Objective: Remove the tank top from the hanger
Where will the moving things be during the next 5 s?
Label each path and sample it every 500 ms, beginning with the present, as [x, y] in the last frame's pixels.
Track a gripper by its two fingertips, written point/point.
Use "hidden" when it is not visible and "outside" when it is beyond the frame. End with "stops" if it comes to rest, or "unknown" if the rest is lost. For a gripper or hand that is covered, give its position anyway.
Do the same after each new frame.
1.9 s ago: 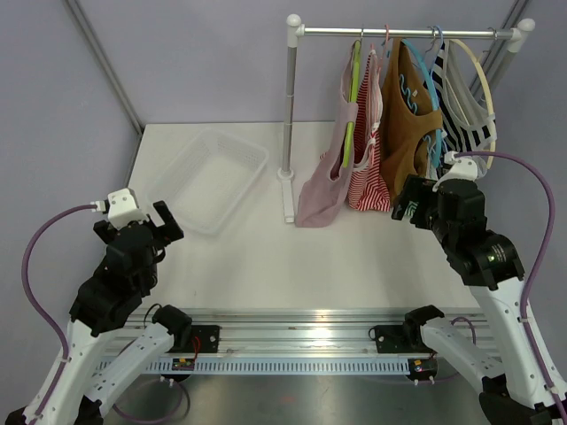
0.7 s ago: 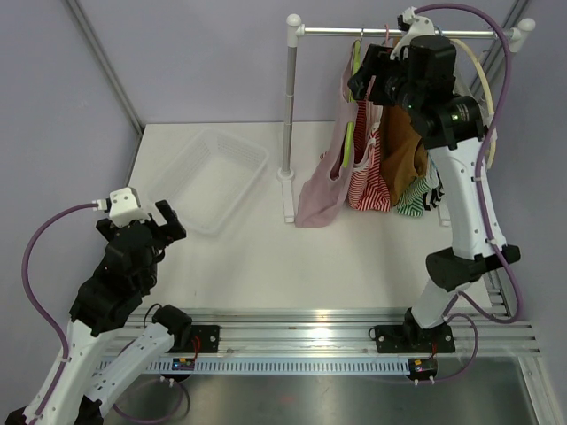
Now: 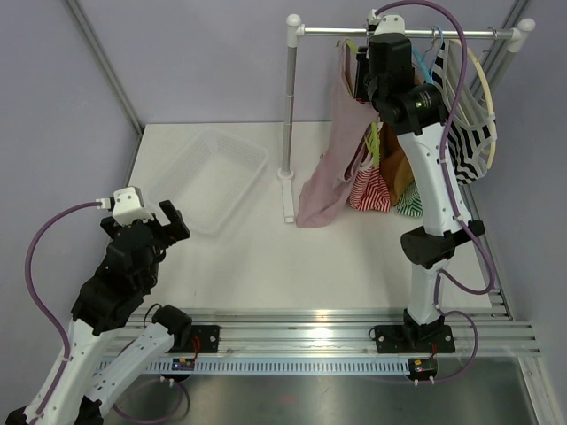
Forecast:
mauve tank top: [338, 154] [337, 157] [334, 141] [340, 150] [354, 197] [360, 230] [357, 232] [332, 222] [338, 238] [341, 273] [322, 272]
lime green hanger: [363, 96] [362, 99] [359, 89] [360, 101] [372, 165] [383, 201] [384, 209] [362, 213] [336, 189] [324, 146] [366, 143]
robot's left gripper: [142, 222]/[178, 211] [143, 221]/[179, 211] [143, 221]/[179, 211] [147, 219]/[183, 210] [196, 176]/[229, 171] [301, 149]/[333, 158] [317, 158]/[317, 158] [241, 148]/[241, 148] [263, 184]/[263, 184] [309, 243]/[309, 243] [246, 225]/[277, 236]
robot's right gripper: [362, 82]/[373, 82] [363, 83]/[367, 83] [358, 74]/[362, 74] [365, 84]/[369, 84] [378, 153]/[382, 152] [387, 207]/[390, 205] [387, 205]/[390, 203] [376, 220]/[379, 218] [369, 212]/[371, 209] [357, 158]/[359, 156] [384, 145]/[388, 145]

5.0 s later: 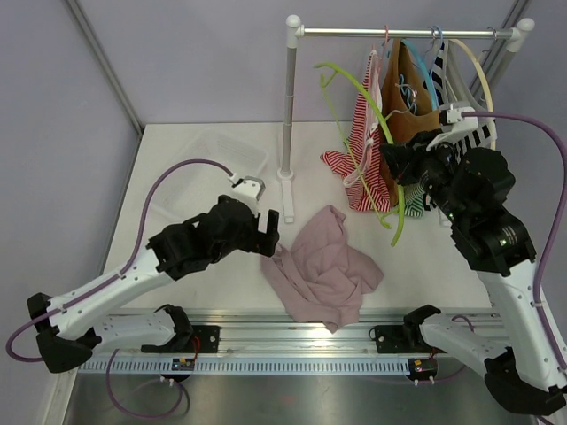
mauve tank top: [322, 272] [322, 272] [322, 272] [322, 272] [322, 272] [322, 272] [325, 272] [295, 252] [229, 169] [221, 154] [213, 172]
lime green hanger: [367, 143] [369, 112] [346, 92] [347, 94] [356, 95] [352, 93] [348, 92] stops
robot's left gripper: [246, 225]/[277, 236] [199, 223]/[235, 232] [204, 232]/[238, 242] [220, 233]/[253, 244] [264, 237]/[294, 250] [306, 268]/[329, 288] [328, 279]/[328, 279] [291, 229]/[291, 229] [213, 126]/[213, 126] [204, 118]/[204, 117] [176, 143]/[204, 129]
robot's right gripper: [384, 145]/[388, 145] [377, 105]/[382, 105] [347, 78]/[351, 77] [344, 83]/[348, 83] [337, 89]/[376, 81] [395, 177]/[431, 159] [416, 205]/[452, 192] [419, 209]/[456, 198] [416, 210]/[452, 199] [423, 206]/[461, 199] [410, 162]/[451, 162]

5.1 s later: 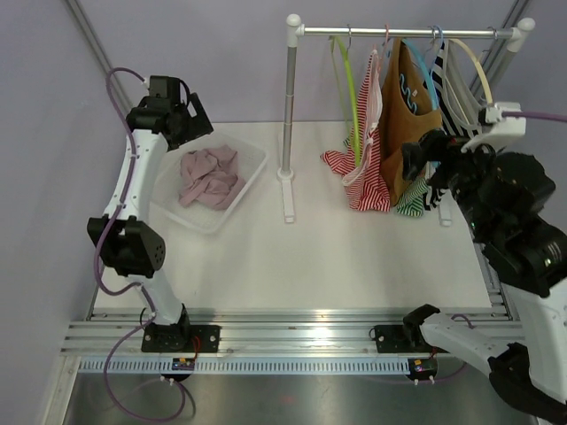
red and white striped tank top: [366, 154] [366, 154] [366, 154] [367, 150] [368, 146] [371, 184] [372, 229] [365, 233] [336, 222] [331, 244] [325, 261]
thin pink hanger: [375, 99] [375, 99] [375, 99] [383, 98] [392, 97] [399, 164] [404, 212] [399, 220] [374, 216] [368, 199] [404, 158]
robot's left gripper: [179, 145]/[208, 131] [183, 186]/[215, 181] [185, 211]/[218, 210] [190, 216]/[222, 216] [194, 202]/[227, 201] [263, 154]/[296, 167] [338, 160]/[365, 185] [343, 159]/[344, 159] [261, 144]/[261, 144] [279, 185]/[279, 185] [303, 217]/[303, 217]
robot's right gripper: [404, 145]/[446, 145] [388, 92]/[419, 93] [368, 96]/[380, 96] [376, 96]/[376, 96] [389, 95]/[389, 95] [401, 166]/[401, 166] [404, 220]/[404, 220] [399, 225]/[399, 225] [381, 233]/[381, 233] [372, 219]/[372, 219] [397, 170]/[397, 170]

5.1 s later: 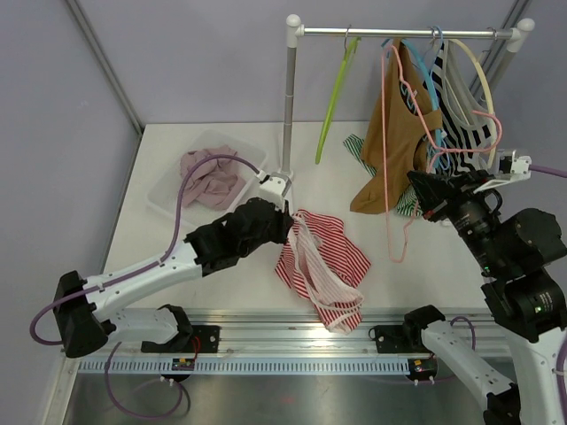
lime green hanger: [338, 96] [338, 96] [338, 96] [340, 96] [344, 97] [347, 93] [351, 89] [353, 87] [354, 88] stops
red and white striped tank top: [323, 266] [322, 266] [322, 266] [322, 266] [322, 266] [325, 266] [329, 265] [312, 250] [261, 189] [212, 149] [207, 173]
thin pink hanger: [415, 146] [407, 130] [387, 96] [375, 93] [365, 95] [370, 95] stops
robot's left gripper: [290, 219]/[293, 220] [244, 215]/[278, 222] [224, 217]/[259, 224] [229, 222]/[264, 230] [277, 240]/[307, 256] [305, 257]/[330, 277] [317, 275]/[331, 289] [308, 265]/[308, 265] [256, 171]/[257, 171] [193, 131]/[194, 130] [212, 184]/[213, 184]
robot's right gripper: [411, 170]/[411, 170] [406, 139]/[406, 139] [387, 93]/[387, 93] [372, 92]/[372, 92] [361, 106]/[385, 105] [381, 145]/[419, 143] [373, 198]/[403, 185] [381, 211]/[411, 196] stops

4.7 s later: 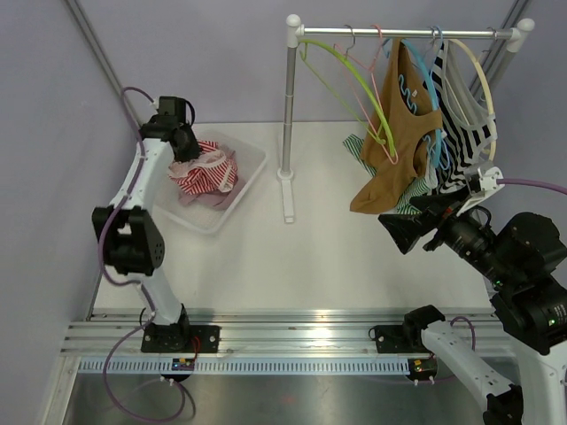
lime green hanger: [351, 89] [350, 91] [349, 93] [346, 95] [345, 97] [341, 97] stops
brown tank top: [398, 139] [398, 139] [398, 139] [396, 139] [394, 138] [389, 137] [387, 137] [388, 137] [388, 137] [391, 139] [398, 166]
blue hanger with wavy bar: [421, 97] [421, 97] [421, 97] [421, 97] [417, 97] [412, 96] [409, 96] [405, 96] [407, 96] [412, 99] [417, 136]
robot's left gripper: [196, 158]/[196, 158] [204, 182]/[219, 175] [180, 147]/[210, 136] [195, 194]/[229, 195] [203, 218]/[234, 222] [204, 216]/[235, 222] [205, 216]/[236, 222] [206, 217]/[236, 223] [206, 217]/[236, 223] [206, 217]/[236, 223] [213, 189]/[244, 193]
robot's right gripper: [381, 214]/[411, 197] [381, 211]/[411, 196] [388, 161]/[425, 161] [407, 101]/[443, 106] [419, 82]/[437, 83] [409, 93]/[414, 93] [404, 92]/[411, 92] [401, 93]/[406, 93] [401, 88]/[406, 88] [408, 83]/[413, 83] [416, 128]/[420, 128]

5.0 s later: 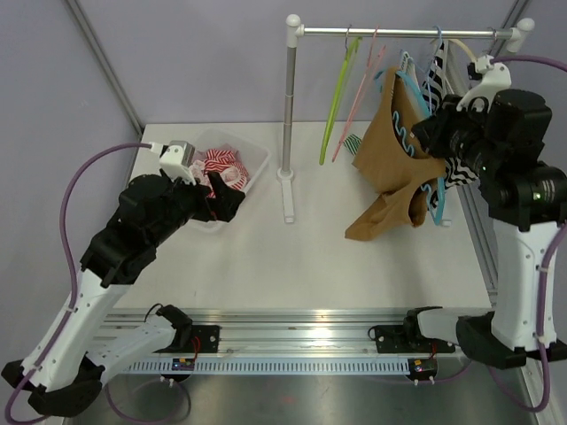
brown tank top: [398, 166] [395, 221] [385, 233] [375, 235] [342, 228] [338, 237] [338, 267] [319, 269] stops
blue hanger with wavy bar: [417, 137] [420, 193] [412, 209] [400, 217] [370, 210] [347, 180] [337, 145] [413, 138] [420, 148] [405, 115] [392, 97]
robot's left gripper: [213, 189]/[244, 193] [306, 147]/[340, 172] [349, 157]/[360, 165] [328, 151]/[328, 151] [244, 143]/[244, 143] [256, 170]/[256, 170] [314, 225]/[314, 225] [279, 216]/[289, 221] [234, 206]/[268, 215] [215, 212]/[251, 221] [225, 215]/[259, 225]
robot's right gripper: [416, 128]/[420, 128] [422, 191]/[427, 190] [408, 211]/[411, 210] [393, 215]/[396, 213] [381, 221]/[384, 218] [370, 204]/[372, 200] [363, 169]/[365, 166] [419, 152]/[423, 151] [419, 144]/[423, 145] [397, 97]/[401, 97] [385, 88]/[389, 89]

